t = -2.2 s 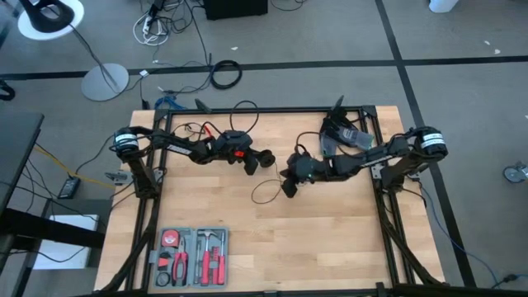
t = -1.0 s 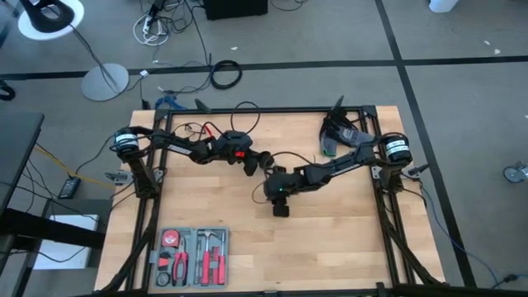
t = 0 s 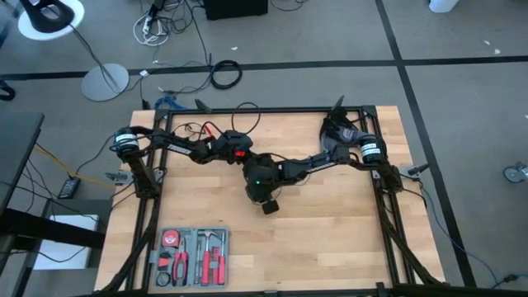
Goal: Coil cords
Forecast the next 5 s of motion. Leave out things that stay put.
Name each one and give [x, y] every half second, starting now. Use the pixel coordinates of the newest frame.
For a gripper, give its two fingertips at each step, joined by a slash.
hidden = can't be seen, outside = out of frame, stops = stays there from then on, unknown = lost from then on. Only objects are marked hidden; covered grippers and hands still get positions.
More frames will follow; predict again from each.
thin dark cord: [280, 181] [285, 184] [287, 181] [289, 176] [287, 177] [286, 178] [287, 180] [294, 184] [301, 187] [302, 186] [299, 182]
robot's right gripper: [256, 201]/[254, 196] [260, 193]/[260, 193] [263, 175]/[263, 175] [265, 160]/[265, 160] [270, 156]/[270, 156] [278, 157]/[278, 157] [299, 159]/[299, 159] [310, 175]/[310, 175] [275, 196]/[275, 196] [279, 182]/[279, 182] [308, 176]/[308, 176]

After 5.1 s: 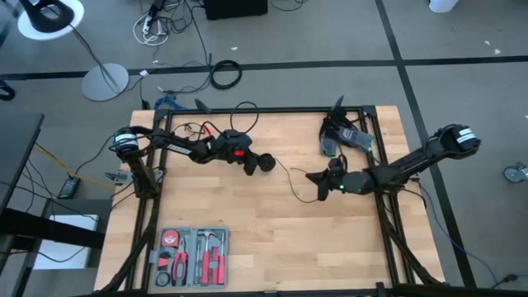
thin dark cord: [298, 181] [296, 180] [295, 180] [295, 177] [293, 172] [290, 169] [286, 170] [281, 180] stops
robot's right gripper: [307, 175]/[307, 175] [297, 188]/[297, 187] [293, 198]/[296, 192] [297, 192]/[299, 187] [293, 187]/[293, 187] [275, 179]/[275, 179] [259, 166]/[259, 166] [265, 151]/[265, 151] [298, 173]/[298, 173] [286, 189]/[286, 189] [278, 195]/[279, 189]

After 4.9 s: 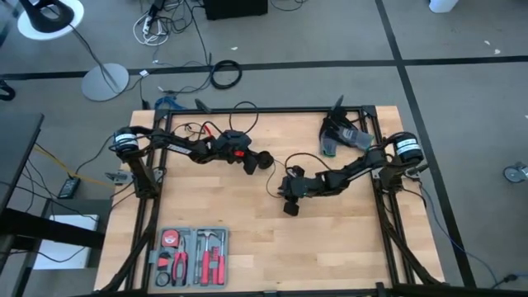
thin dark cord: [280, 181] [280, 181] [280, 181] [278, 181] [271, 178] [273, 173] [275, 165] [278, 160] [280, 159] stops
robot's right gripper: [278, 193]/[279, 189] [277, 200]/[279, 191] [277, 201]/[279, 193] [281, 205]/[282, 198] [280, 203]/[280, 203] [263, 184]/[263, 184] [261, 167]/[261, 167] [271, 158]/[271, 158] [271, 164]/[271, 164] [271, 176]/[271, 176] [296, 184]/[296, 184]

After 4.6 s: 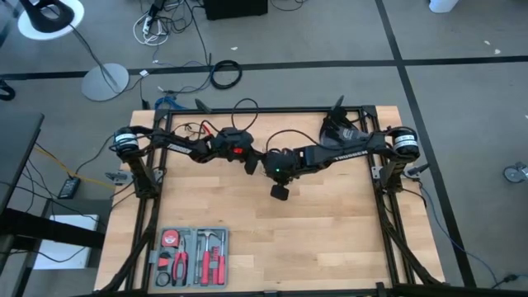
black round spool: [268, 160] [267, 161] [265, 157] [264, 154] [264, 152] [263, 151] [265, 148] [266, 145] [268, 142] [268, 138] [265, 143]
thin dark cord: [281, 160] [284, 159] [289, 159] [285, 163] [279, 168] [273, 172] [279, 174] [287, 175] [289, 178] [280, 183] [278, 172]
robot's left gripper: [266, 156]/[266, 156] [265, 155]/[265, 155] [261, 152]/[261, 152] [262, 149]/[262, 149] [264, 146]/[264, 146] [261, 146]/[261, 146] [261, 146]/[261, 146] [261, 144]/[261, 144] [263, 134]/[263, 134] [263, 134]/[263, 134] [260, 138]/[260, 138]
robot's right gripper: [273, 178]/[273, 178] [299, 179]/[299, 179] [302, 174]/[302, 174] [303, 185]/[303, 185] [281, 180]/[281, 180] [262, 183]/[262, 183] [298, 176]/[298, 176] [305, 192]/[305, 192] [297, 205]/[297, 205] [272, 192]/[272, 192] [262, 178]/[262, 178]

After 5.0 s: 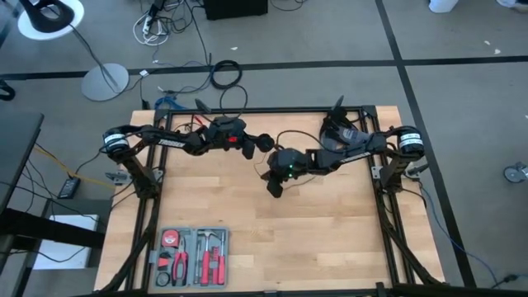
black round spool: [265, 143] [263, 145] [264, 145] [265, 146] [265, 148] [262, 151] [259, 153] [257, 155] [255, 156] stops
thin dark cord: [278, 172] [282, 164] [295, 165] [302, 166] [292, 170] [287, 176] stops
robot's left gripper: [260, 138]/[260, 138] [259, 141]/[259, 141] [258, 142]/[258, 142] [262, 140]/[262, 140] [264, 137]/[264, 137] [262, 140]/[262, 140] [260, 146]/[260, 146] [260, 147]/[260, 147] [257, 147]/[257, 147] [253, 149]/[253, 149] [254, 151]/[254, 151]
robot's right gripper: [262, 178]/[262, 178] [265, 153]/[265, 153] [280, 146]/[280, 146] [292, 162]/[292, 162] [289, 179]/[289, 179] [267, 177]/[267, 177] [268, 170]/[268, 170] [265, 164]/[265, 164] [267, 170]/[267, 170] [270, 176]/[272, 172] [275, 173]/[277, 168]

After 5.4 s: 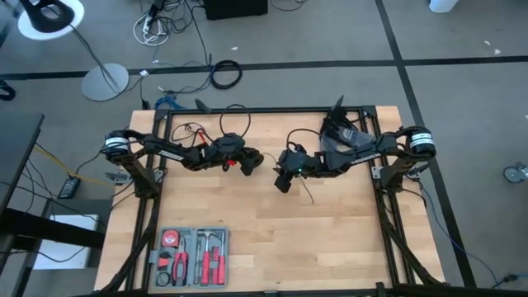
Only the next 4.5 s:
thin dark cord: [289, 173] [290, 172] [283, 177] [277, 175] [273, 174] [271, 174] [273, 172] [275, 171] stops
robot's right gripper: [274, 169]/[277, 164] [278, 163]/[278, 163] [262, 179]/[262, 179] [249, 170]/[249, 170] [249, 164]/[249, 164] [251, 163]/[252, 161] [257, 162]/[258, 159] [265, 160]/[266, 157] [267, 168]/[268, 166] [262, 166]/[263, 163]

